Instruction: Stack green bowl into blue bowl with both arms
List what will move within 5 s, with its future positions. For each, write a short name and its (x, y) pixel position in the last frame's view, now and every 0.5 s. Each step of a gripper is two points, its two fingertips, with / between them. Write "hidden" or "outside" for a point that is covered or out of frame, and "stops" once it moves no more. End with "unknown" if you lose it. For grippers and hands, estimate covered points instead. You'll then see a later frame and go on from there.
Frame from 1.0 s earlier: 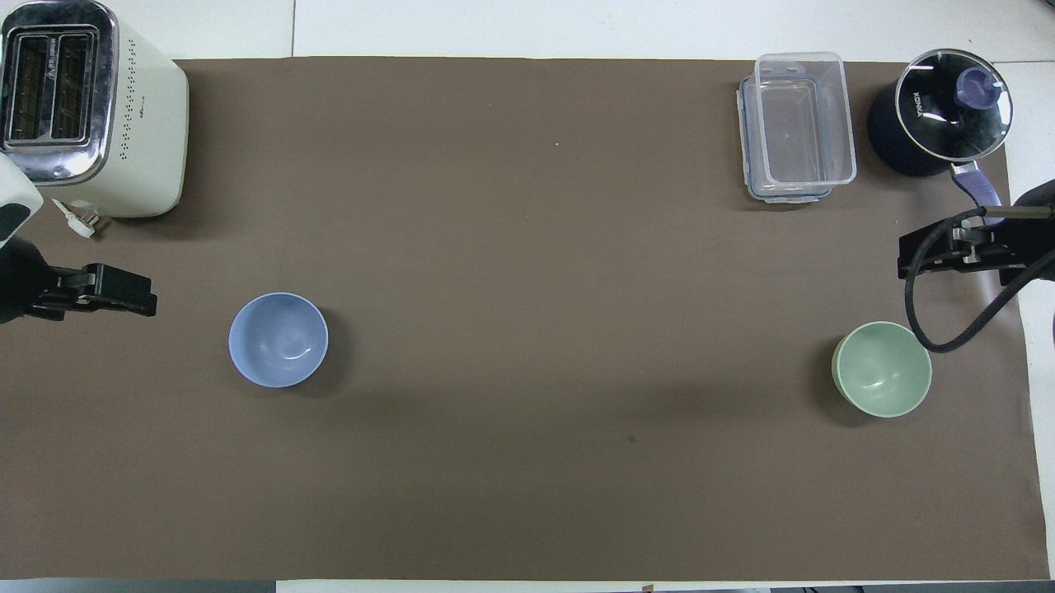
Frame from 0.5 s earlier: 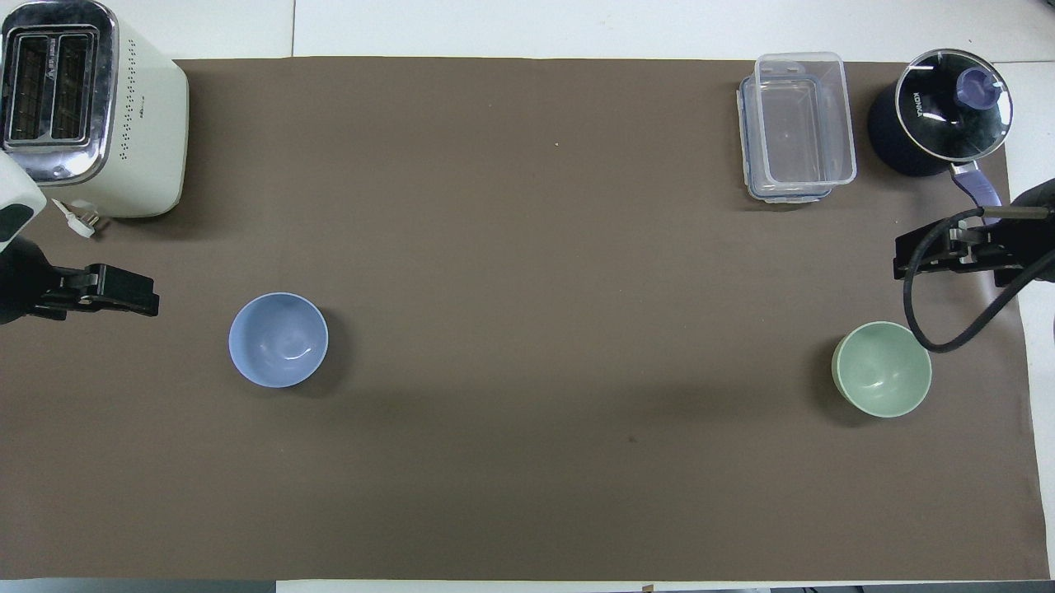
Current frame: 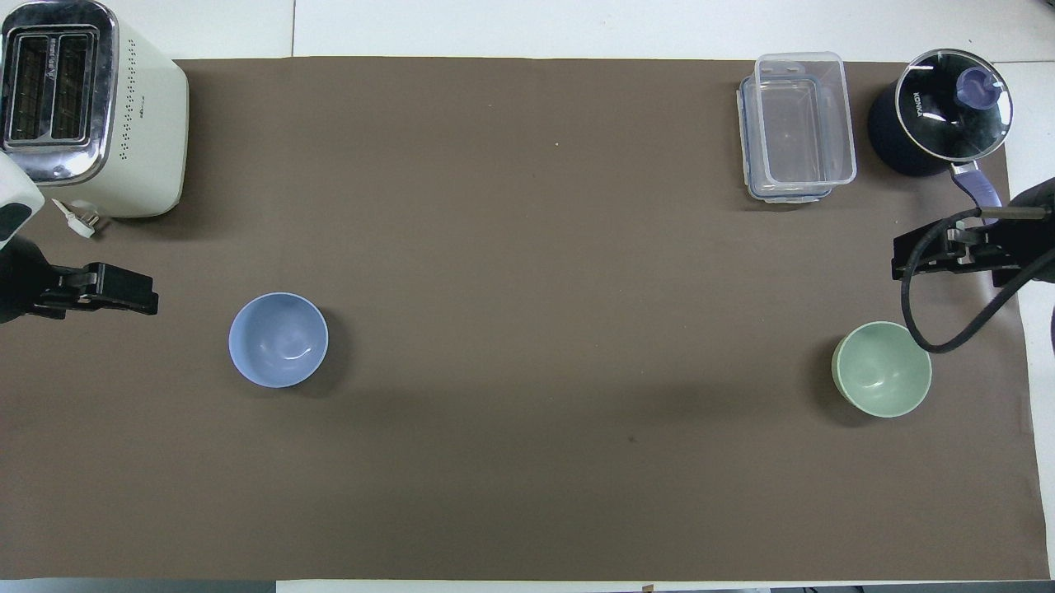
blue bowl: (279, 339) (279, 339) (279, 339) (286, 339) (316, 309) (425, 293) (514, 324) (518, 330) stops
green bowl: (882, 369) (882, 369) (882, 369) (882, 369) (882, 369) (881, 369) (877, 365) (875, 357) (816, 336) (685, 331) (565, 334)
robot's left gripper: (146, 302)/(58, 307) (210, 295)/(138, 299) (263, 324)/(208, 324) (250, 331)/(235, 330) (238, 309)/(236, 309) (399, 292)/(396, 292) (476, 328)/(474, 328) (485, 329)/(468, 329) (428, 288)/(362, 297) (216, 266)/(139, 273) (159, 291)/(72, 293)
robot's right gripper: (996, 274)/(900, 269) (993, 274)/(898, 269) (980, 283)/(894, 277) (961, 326)/(888, 326) (970, 347)/(904, 349) (946, 362)/(896, 362) (916, 366)/(913, 366) (917, 365)/(914, 364) (883, 335)/(880, 334) (735, 329)/(732, 329) (613, 328)/(610, 329)

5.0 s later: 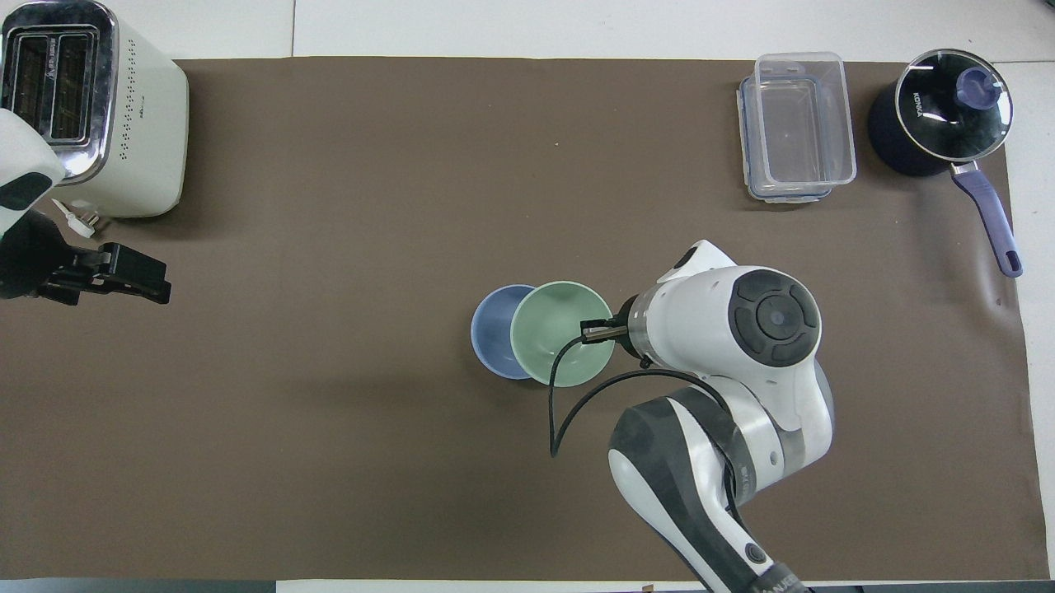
green bowl: (562, 334) (524, 334) stops
robot's left gripper: (159, 291)/(72, 293) (149, 285)/(61, 281) (143, 279)/(54, 274) (143, 277)/(54, 272) (141, 275)/(51, 272) (128, 274)/(38, 273) stops
robot's right gripper: (611, 328)/(608, 328) (571, 327)/(569, 328) (566, 326)/(563, 326) (566, 326)/(564, 326) (608, 310)/(561, 316) (768, 280)/(702, 271) (897, 275)/(825, 260) (958, 255)/(872, 244) (969, 249)/(879, 240) (982, 259)/(889, 251) (983, 263)/(890, 255)

